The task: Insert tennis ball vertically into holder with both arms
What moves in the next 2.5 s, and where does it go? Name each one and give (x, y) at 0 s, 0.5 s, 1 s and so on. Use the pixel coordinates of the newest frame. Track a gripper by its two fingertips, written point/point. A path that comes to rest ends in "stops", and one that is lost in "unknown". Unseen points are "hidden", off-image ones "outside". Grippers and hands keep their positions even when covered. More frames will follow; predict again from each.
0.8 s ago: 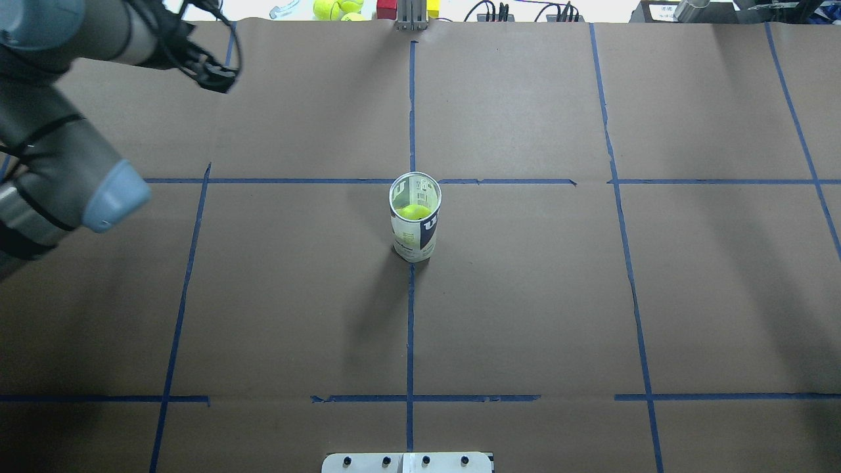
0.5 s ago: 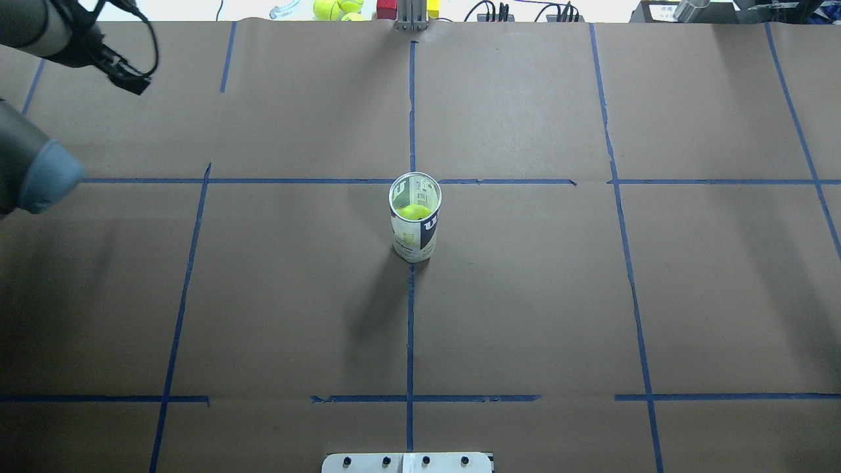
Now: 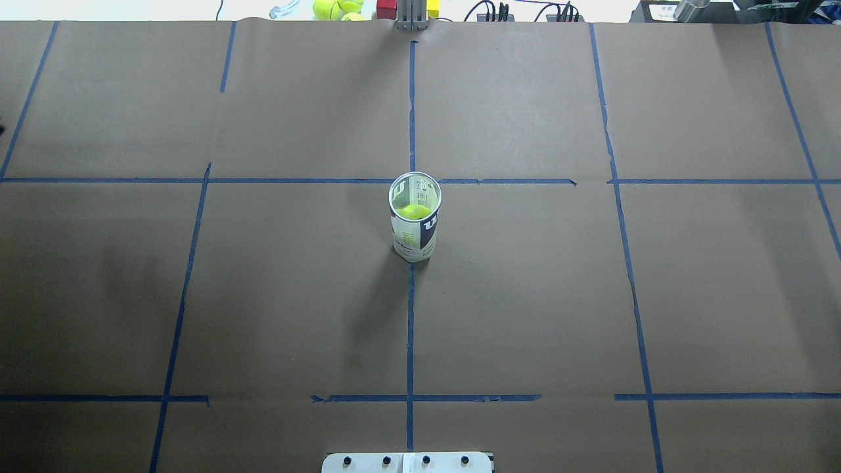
robot's left gripper: outside/(12, 125) outside outside outside stops

